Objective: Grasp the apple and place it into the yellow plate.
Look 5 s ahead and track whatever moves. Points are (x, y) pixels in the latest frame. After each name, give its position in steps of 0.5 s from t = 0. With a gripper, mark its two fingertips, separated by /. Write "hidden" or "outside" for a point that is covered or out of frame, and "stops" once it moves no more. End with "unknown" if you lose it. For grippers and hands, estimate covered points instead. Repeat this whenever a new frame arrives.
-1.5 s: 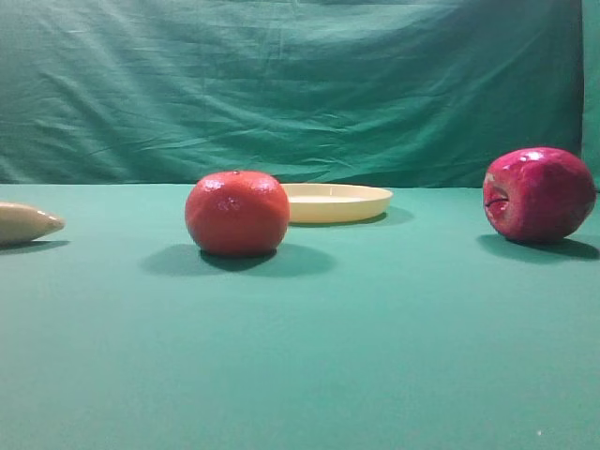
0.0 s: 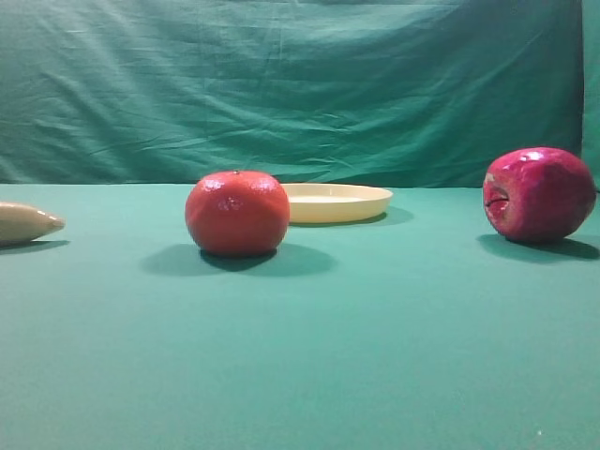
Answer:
red apple: (539, 195) (539, 195) (539, 195) (539, 195) (539, 195) (539, 195) (524, 176) (412, 80) (355, 101) (318, 157) (324, 169)
black robot gripper: outside outside outside outside outside (472, 154)/(564, 142) (466, 191)/(567, 174) (367, 101)/(451, 85) (323, 47)/(392, 36) (301, 12)/(355, 8) outside

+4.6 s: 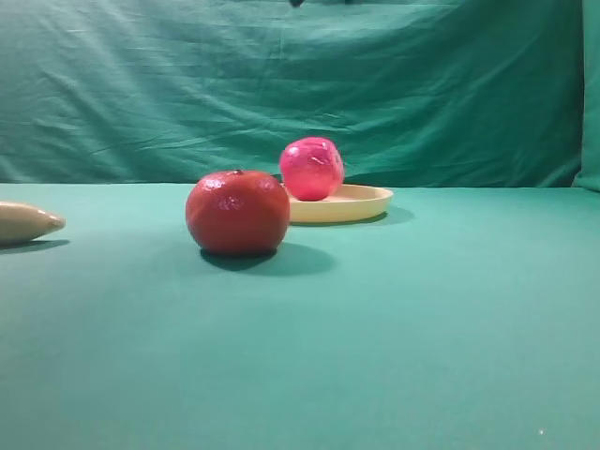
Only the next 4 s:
red apple: (311, 169) (327, 170) (331, 170) (324, 170) stops

